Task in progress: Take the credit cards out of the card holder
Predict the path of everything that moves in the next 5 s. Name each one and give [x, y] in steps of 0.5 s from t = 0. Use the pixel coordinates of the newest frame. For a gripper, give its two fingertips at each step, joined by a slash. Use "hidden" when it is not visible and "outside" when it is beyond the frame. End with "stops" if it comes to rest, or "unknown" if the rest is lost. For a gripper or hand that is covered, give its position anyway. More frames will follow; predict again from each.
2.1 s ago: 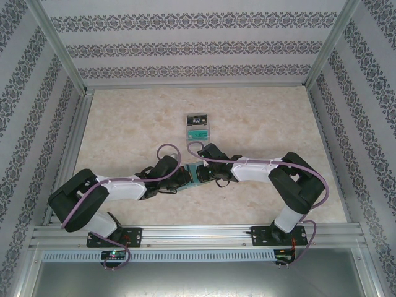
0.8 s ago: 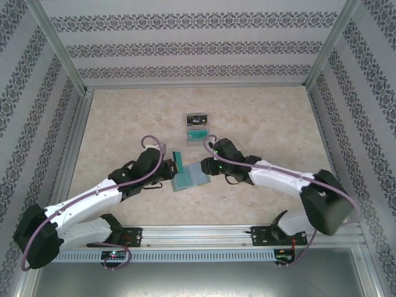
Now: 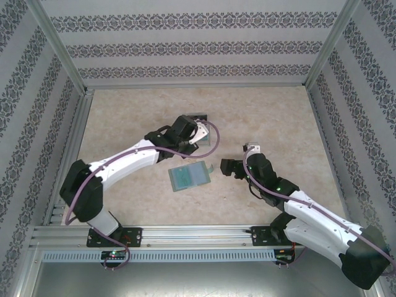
robot's left gripper: [191, 139]/[191, 139] [196, 135]/[196, 135] [196, 134]/[196, 135] [194, 126]/[195, 130] [190, 122]/[193, 128] [168, 147]/[177, 149] [171, 177]/[178, 175] [179, 177]/[184, 175] stops
robot's right gripper: [225, 158]/[245, 158] [227, 159]/[247, 159] [227, 159]/[248, 159] [227, 160]/[247, 160] [225, 162]/[243, 162] [210, 167]/[218, 164] [201, 172]/[207, 170] stops

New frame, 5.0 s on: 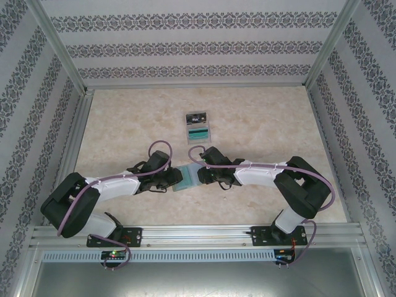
teal credit card: [182, 177] [185, 175] [189, 173] [197, 171] [201, 171] [201, 172] [198, 173] stops
robot's left gripper: [177, 179]/[182, 176] [180, 178]/[185, 175] [187, 174]/[192, 171] [190, 172]/[196, 169] [187, 176]/[192, 174] [188, 175]/[193, 173] [189, 176]/[194, 174] [189, 176]/[193, 174] [176, 177]/[178, 176] [172, 183]/[175, 182] [173, 183]/[176, 181]
robot's right gripper: [201, 173]/[206, 172] [201, 173]/[206, 172] [200, 173]/[206, 171] [206, 168]/[212, 167] [206, 161]/[211, 160] [204, 168]/[207, 168] [199, 170]/[202, 170] [196, 171]/[201, 170] [197, 170]/[204, 169] [197, 171]/[203, 170] [193, 173]/[200, 172]

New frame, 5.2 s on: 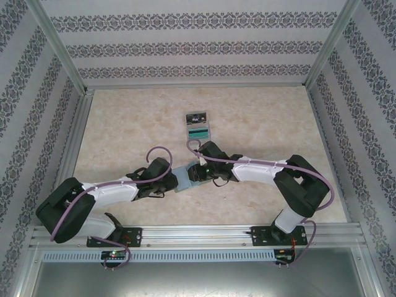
teal credit card: [196, 173] [195, 173] [197, 173] [198, 174] [198, 174] [196, 173] [191, 173] [188, 174] [186, 177] stops
robot's left gripper: [174, 182]/[177, 181] [175, 182]/[178, 181] [175, 182]/[178, 181] [175, 182]/[178, 181] [175, 182]/[178, 181] [175, 182]/[178, 181] [175, 182]/[178, 181] [173, 180]/[177, 179] [174, 182]/[178, 180] [178, 181]/[182, 179] [181, 178]/[185, 177]
robot's right gripper: [190, 173]/[196, 172] [185, 172]/[193, 171] [193, 167]/[202, 165] [197, 170]/[205, 168] [195, 171]/[203, 169] [191, 170]/[199, 168] [182, 172]/[190, 170] [186, 171]/[195, 169] [192, 171]/[200, 168] [200, 168]/[209, 165] [202, 168]/[210, 166]

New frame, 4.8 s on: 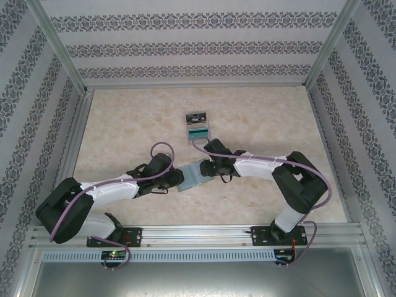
teal credit card: [187, 177] [186, 177] [184, 178] [184, 176] [183, 178] [183, 178] [183, 178] [183, 177] [186, 176] [193, 173] [202, 171]
robot's left gripper: [179, 178]/[184, 176] [181, 179]/[186, 177] [189, 175]/[195, 173] [193, 172]/[199, 169] [194, 165]/[200, 164] [176, 174]/[182, 172] [176, 178]/[183, 175] [178, 179]/[184, 176] [184, 175]/[191, 172] [193, 173]/[199, 170] [203, 170]/[209, 168]
robot's right gripper: [204, 167]/[212, 166] [201, 168]/[210, 167] [200, 169]/[208, 168] [201, 171]/[209, 171] [202, 173]/[211, 172] [197, 172]/[207, 169] [200, 174]/[210, 172] [200, 174]/[210, 172] [200, 174]/[210, 172] [207, 170]/[218, 169] [211, 167]/[218, 168]

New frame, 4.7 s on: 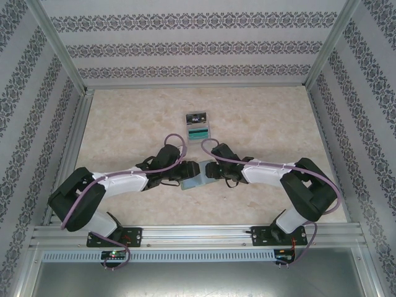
teal credit card: [196, 171] [205, 171] [209, 173] [208, 173] [206, 173] [203, 174] [201, 174] stops
robot's left gripper: [195, 171]/[201, 169] [200, 168]/[206, 167] [187, 178]/[191, 177] [186, 178]/[190, 177] [186, 179]/[191, 177] [187, 179]/[191, 178] [187, 180]/[191, 179] [187, 180]/[191, 179] [176, 175]/[180, 173] [166, 177]/[171, 175] [182, 175]/[187, 173]
robot's right gripper: [209, 168]/[218, 168] [212, 167]/[219, 168] [210, 165]/[217, 165] [207, 170]/[215, 169] [205, 171]/[213, 170] [202, 173]/[210, 172] [197, 170]/[205, 170] [191, 166]/[198, 168] [186, 168]/[193, 169] [182, 168]/[188, 169] [203, 166]/[206, 166]

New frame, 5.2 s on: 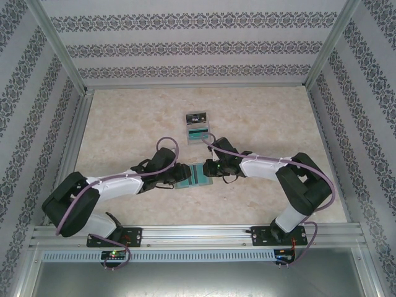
teal credit card: [200, 174] [198, 174] [196, 174] [196, 174] [196, 174] [195, 174] [187, 175] [180, 170] hidden hidden hidden
robot's left gripper: [187, 173]/[192, 172] [192, 175]/[196, 173] [191, 174]/[195, 172] [187, 175]/[192, 173] [189, 176]/[193, 174] [192, 175]/[192, 174] [183, 176]/[184, 176] [174, 175]/[174, 175] [180, 152]/[180, 152] [188, 133]/[188, 133] [195, 130]/[195, 131]
robot's right gripper: [204, 169]/[206, 169] [202, 170]/[203, 170] [202, 170]/[203, 170] [202, 170]/[203, 170] [202, 170]/[202, 170] [201, 170]/[202, 170] [201, 170]/[202, 170] [204, 167]/[207, 167] [217, 158]/[236, 157] [231, 158]/[251, 158] [230, 159]/[249, 158]

